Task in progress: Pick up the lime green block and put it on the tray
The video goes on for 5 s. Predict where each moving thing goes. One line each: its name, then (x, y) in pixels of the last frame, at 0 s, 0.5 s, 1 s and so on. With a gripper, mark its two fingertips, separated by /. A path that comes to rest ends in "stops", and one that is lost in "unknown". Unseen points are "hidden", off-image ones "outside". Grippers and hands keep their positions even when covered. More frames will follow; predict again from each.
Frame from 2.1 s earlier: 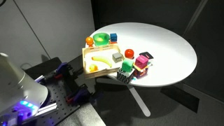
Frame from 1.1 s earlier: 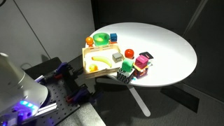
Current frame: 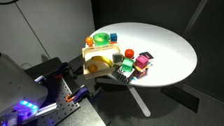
lime green block: (127, 65) (127, 65) (127, 65) (127, 65) (127, 65) (127, 65) (127, 65) (127, 65) (127, 65) (127, 64) (125, 60)
gripper: outside (135, 12)/(119, 10) (138, 26)/(122, 24) (141, 38)/(124, 34) (143, 39)/(125, 35) (140, 48)/(123, 43) (140, 56)/(124, 52) (138, 61)/(123, 56) (137, 63)/(123, 59) (133, 65)/(124, 62) (130, 60)/(122, 57)

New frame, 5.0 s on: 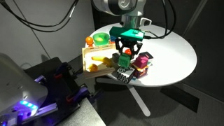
lime green block: (125, 60) (117, 56) (109, 55) (106, 55) (106, 52) (108, 50) (111, 50) (115, 50) stops
gripper: (130, 60)/(122, 57) (122, 55)/(114, 53) (114, 54)/(106, 52) (110, 54)/(103, 52) (111, 51)/(104, 49) (110, 48)/(104, 46) (113, 46)/(103, 44) (115, 46)/(105, 43) (119, 48)/(109, 45) (120, 51)/(111, 47) (120, 51)/(110, 47)

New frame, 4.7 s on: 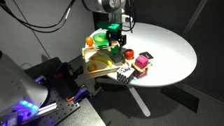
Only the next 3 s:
gripper: (120, 50)/(111, 47) (119, 52)/(110, 48) (118, 49)/(108, 45) (116, 44)/(106, 40) (112, 42)/(101, 38) (107, 40)/(97, 36) (104, 37)/(93, 34)

